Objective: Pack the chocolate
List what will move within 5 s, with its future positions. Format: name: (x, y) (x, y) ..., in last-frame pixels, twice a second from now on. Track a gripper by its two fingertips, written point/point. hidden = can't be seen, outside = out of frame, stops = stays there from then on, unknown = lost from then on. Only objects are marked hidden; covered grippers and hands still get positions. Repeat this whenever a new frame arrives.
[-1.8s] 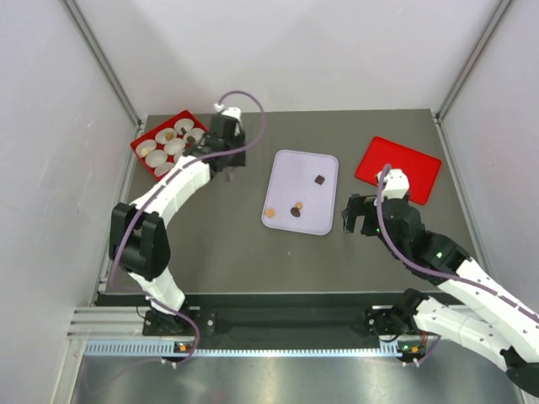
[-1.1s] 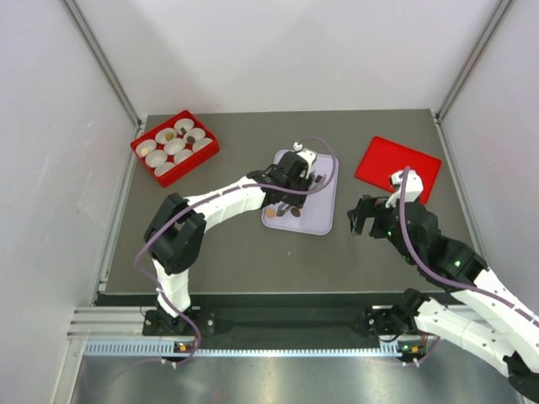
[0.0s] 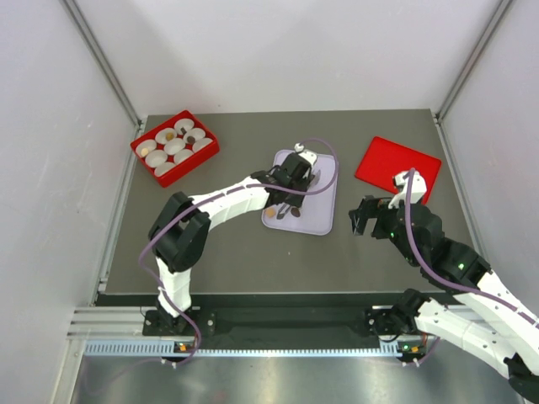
metal tongs: (299, 197) (260, 171) (203, 155) (181, 156) (169, 159) (166, 160) (172, 162) (173, 155) (174, 154) (175, 150) (187, 145)
robot's left gripper: (293, 196)/(301, 200) (256, 168)/(263, 169) (200, 155)/(208, 153) (177, 160)/(184, 157) (174, 167)/(182, 164) (168, 170)/(175, 168) (172, 174)/(179, 171) (173, 165)/(179, 163) (174, 164)/(183, 162) (177, 158)/(186, 155) (187, 143)/(194, 139)
robot's right gripper: (351, 211)/(384, 209) (351, 211)/(383, 209) (349, 212)/(381, 209) (346, 211)/(378, 209) (345, 206)/(377, 203) (359, 208)/(390, 207) (357, 209)/(389, 208) (354, 208)/(386, 206) (350, 208)/(383, 205) (347, 205)/(380, 200) (340, 190)/(372, 184)

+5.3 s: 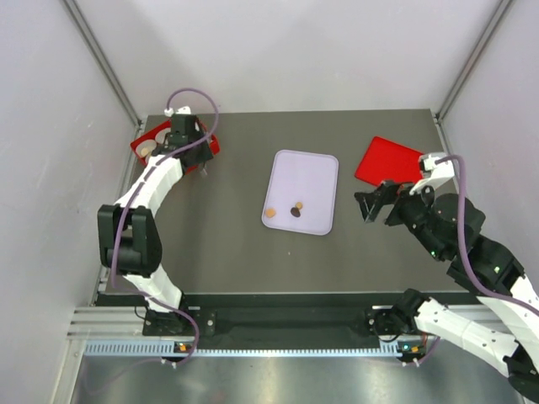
metal tongs: (196, 151) (258, 181) (277, 204) (285, 215) (286, 218) (286, 221) (286, 203) (289, 205) (292, 215) (292, 217) (289, 219)
robot's left gripper: (202, 157)/(210, 154) (261, 184)/(269, 184) (280, 210)/(290, 213) (279, 218)/(289, 221) (279, 222)/(289, 225) (278, 225)/(288, 228) (281, 205)/(288, 207) (277, 194)/(286, 197) (287, 223)/(297, 228) (284, 222)/(295, 227) (279, 221)/(290, 225)
robot's right gripper: (357, 191)/(389, 187) (356, 201)/(389, 197) (362, 204)/(394, 201) (364, 205)/(397, 203) (365, 206)/(398, 204) (367, 206)/(400, 204) stops

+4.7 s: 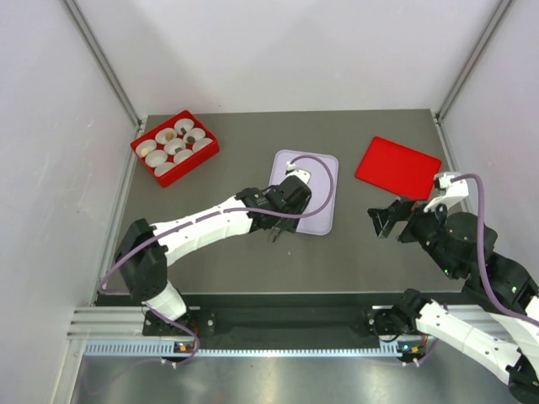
metal tongs: (291, 216) (288, 221) (290, 224) (291, 226) (294, 222) (282, 206) (238, 179) (182, 164) (166, 162) (165, 157) (165, 155)
robot's left gripper: (282, 219)/(293, 223) (276, 224)/(288, 229) (278, 227)/(289, 231) (279, 227)/(289, 231) (282, 224)/(292, 228) (276, 210)/(284, 213) (216, 175)/(224, 174) (169, 174)/(177, 172) (162, 176)/(169, 174) (158, 168)/(166, 166) (158, 167)/(167, 165)
robot's right gripper: (371, 208)/(403, 206) (370, 208)/(402, 206) (371, 208)/(403, 207) (372, 208)/(403, 207) (372, 208)/(404, 207) (372, 209)/(404, 207) (370, 209)/(402, 207) (356, 209)/(387, 206) (349, 204)/(379, 200) (349, 201)/(380, 197) (350, 198)/(381, 193)

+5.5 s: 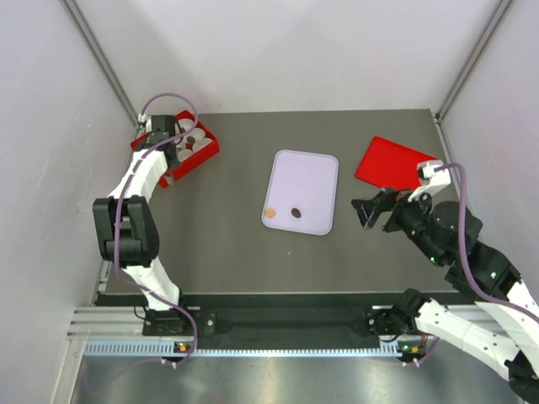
metal tongs: (165, 157) (197, 176) (229, 196) (259, 215) (276, 228) (283, 231) (286, 229) (284, 218) (244, 180) (215, 157) (208, 152)
robot's left gripper: (158, 171)/(167, 168) (163, 172)/(174, 169) (217, 180)/(228, 181) (254, 218)/(264, 222) (268, 233)/(280, 238) (278, 227)/(289, 231) (279, 231)/(290, 235) (275, 226)/(283, 229) (240, 176)/(247, 177) (205, 160)/(212, 159) (199, 158)/(206, 157)
robot's right gripper: (354, 199)/(384, 194) (360, 198)/(390, 194) (360, 201)/(391, 196) (362, 204)/(394, 201) (364, 205)/(397, 203) (368, 205)/(400, 203) (367, 205)/(399, 203) (369, 205)/(401, 203) (369, 203)/(401, 200) (357, 198)/(390, 195) (347, 194)/(381, 190)

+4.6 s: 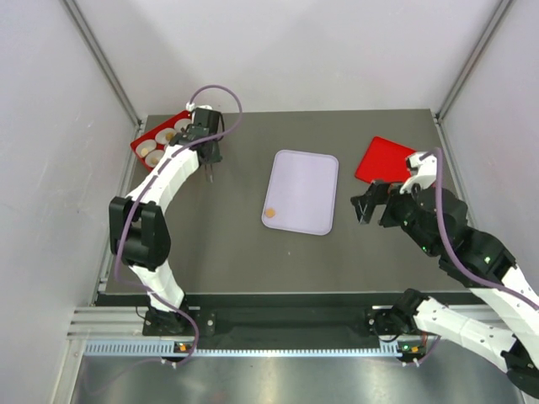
metal tongs: (211, 154) (207, 152) (205, 152) (206, 153) (207, 154) (211, 151) (236, 171) (263, 210) (256, 219) (254, 224) (258, 226)
robot's left gripper: (204, 160)/(211, 159) (199, 158)/(206, 157) (200, 157)/(207, 155) (202, 161)/(208, 160) (200, 161)/(210, 159) (204, 159)/(213, 158) (235, 170)/(244, 170) (256, 218)/(265, 222) (247, 222)/(258, 227) (247, 226)/(257, 231) (250, 229)/(260, 235)
robot's right gripper: (353, 197)/(386, 194) (346, 192)/(379, 189) (343, 189)/(376, 185) (343, 189)/(376, 185) (342, 189)/(375, 185) (339, 189)/(373, 185) (340, 190)/(373, 186) (345, 192)/(377, 188) stops

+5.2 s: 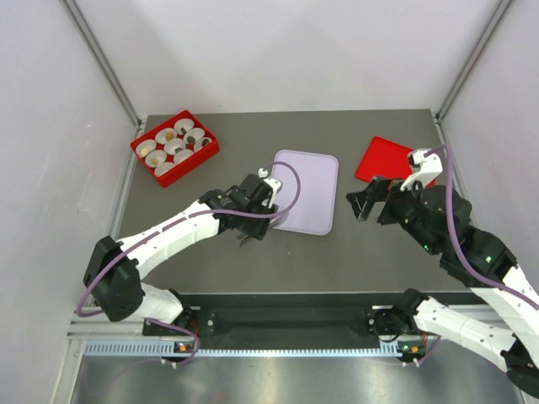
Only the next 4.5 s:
metal tongs: (262, 225) (259, 219) (258, 215) (262, 211) (264, 213) (265, 213) (268, 199) (237, 159) (206, 151) (189, 151)
robot's left gripper: (254, 229)/(264, 234) (247, 219)/(258, 224) (247, 216)/(259, 222) (252, 213)/(263, 219) (253, 213)/(264, 219) (255, 214)/(265, 219) (259, 201)/(267, 205) (228, 164)/(236, 165) (199, 158)/(207, 157) (183, 161)/(190, 159)

